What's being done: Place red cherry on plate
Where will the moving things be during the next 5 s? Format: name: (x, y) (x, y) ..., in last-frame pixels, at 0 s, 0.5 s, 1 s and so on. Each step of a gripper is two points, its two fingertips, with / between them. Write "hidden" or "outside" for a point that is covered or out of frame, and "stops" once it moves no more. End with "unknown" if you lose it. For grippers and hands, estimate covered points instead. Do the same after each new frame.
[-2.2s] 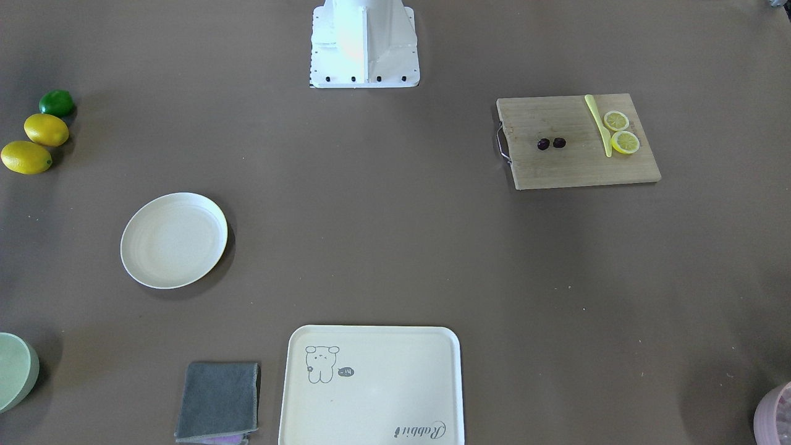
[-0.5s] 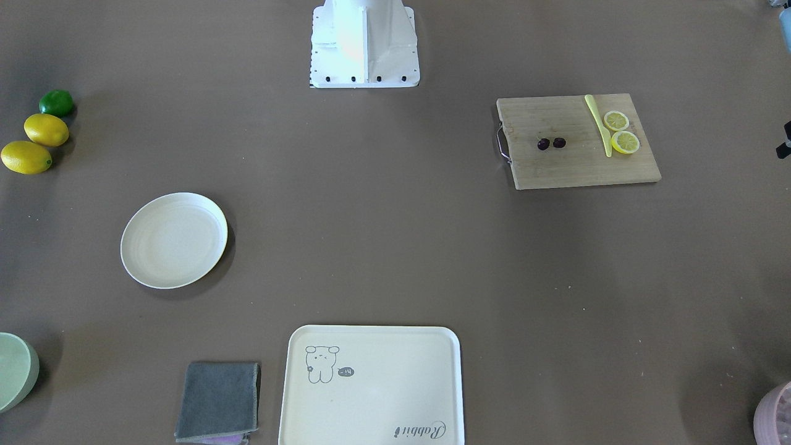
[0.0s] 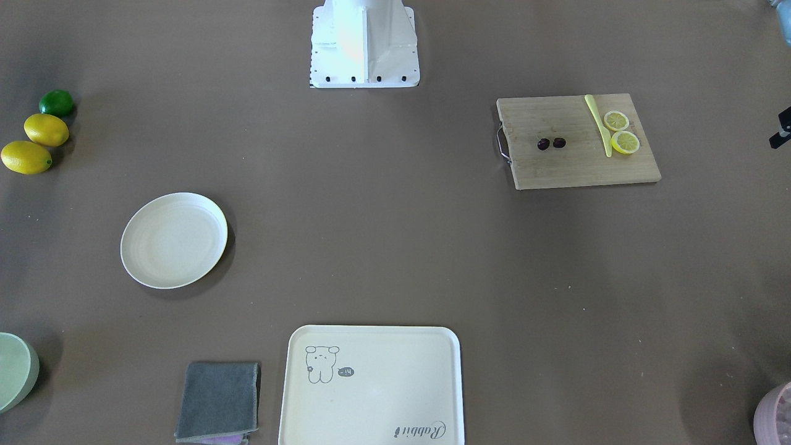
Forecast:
round white plate: (174, 241) (174, 241) (174, 241) (174, 241) (174, 241) (174, 241) (175, 241) (184, 242) (234, 240) (283, 230) (333, 200)
robot's left gripper: outside/(774, 145) outside/(773, 134) outside/(773, 129) outside/(772, 136) outside/(779, 143) outside/(776, 147) outside/(771, 148) outside/(756, 152) (740, 167)/(696, 162) (639, 153)/(599, 152) (574, 133)/(536, 127)
robot's right gripper: outside outside outside outside (68, 215)/(19, 225) (126, 243)/(82, 251) (141, 249)/(116, 253) (137, 250)/(133, 251) (182, 247)/(180, 247) (265, 220)/(263, 220) (302, 195)/(300, 195)

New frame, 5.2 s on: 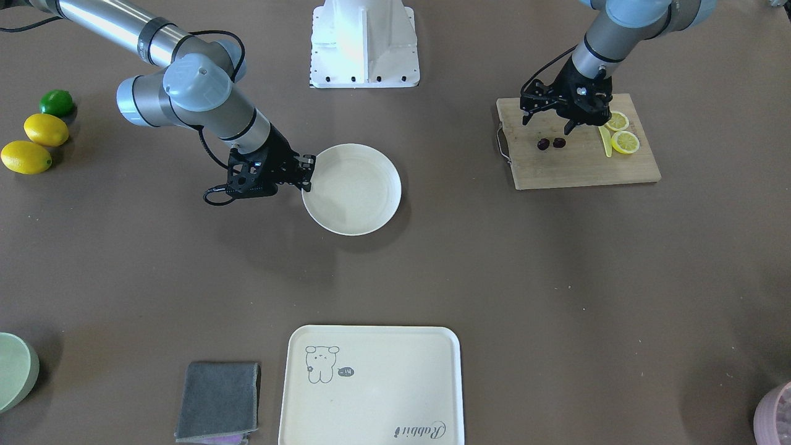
round white plate: (351, 189) (360, 179) (368, 169) stops
dark red cherry: (543, 145) (543, 145) (543, 145) (543, 145) (543, 144) (540, 143) (508, 137) (477, 131) (444, 130) (406, 136) (387, 145)
dark red cherry: (559, 142) (559, 142) (559, 142) (559, 142) (557, 142) (553, 141) (520, 140) (486, 139) (451, 141) (413, 148) (397, 152)
robot's left gripper: (565, 132)/(526, 123) (565, 145)/(529, 132) (568, 157)/(531, 143) (563, 159)/(531, 147) (560, 154)/(532, 142) (553, 149)/(532, 140) (545, 145)/(537, 141) (512, 134)/(504, 130) (433, 131)/(426, 127) (395, 147)/(388, 145) (382, 154)/(375, 152)
robot's right gripper: (308, 189)/(306, 189) (322, 176)/(320, 176) (327, 170)/(325, 170) (329, 169)/(325, 170) (340, 167)/(311, 172) (341, 166)/(305, 172) (341, 166)/(304, 172) (295, 170)/(257, 175) (198, 187)/(158, 194) (123, 183)/(82, 193) (109, 180)/(67, 190)

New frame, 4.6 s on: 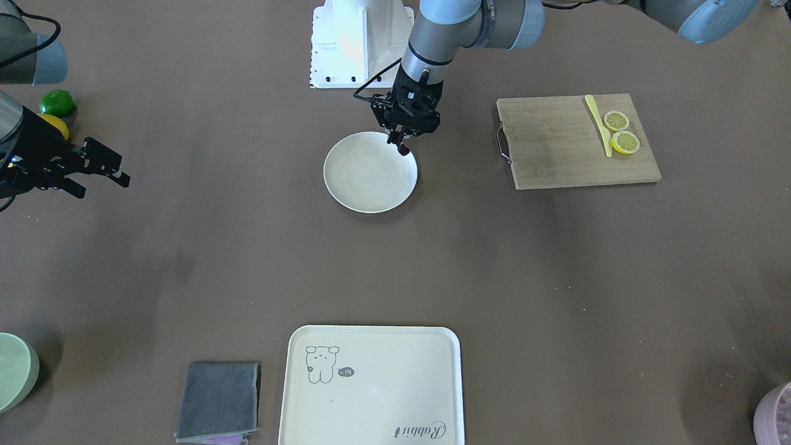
dark red cherry: (395, 137) (384, 148) (372, 158) (367, 163) stops
dark red cherry: (403, 150) (395, 153) (388, 157) stops
robot's left gripper: (391, 150)/(384, 149) (380, 154)/(374, 152) (385, 154)/(361, 147) (414, 161)/(374, 151) (550, 177)/(505, 166) (755, 180)/(699, 163) outside/(790, 152) outside outside outside outside
robot's right gripper: (117, 182)/(76, 192) (107, 179)/(66, 190) (104, 177)/(63, 187) (88, 176)/(46, 186) (31, 171)/outside outside outside outside outside outside outside

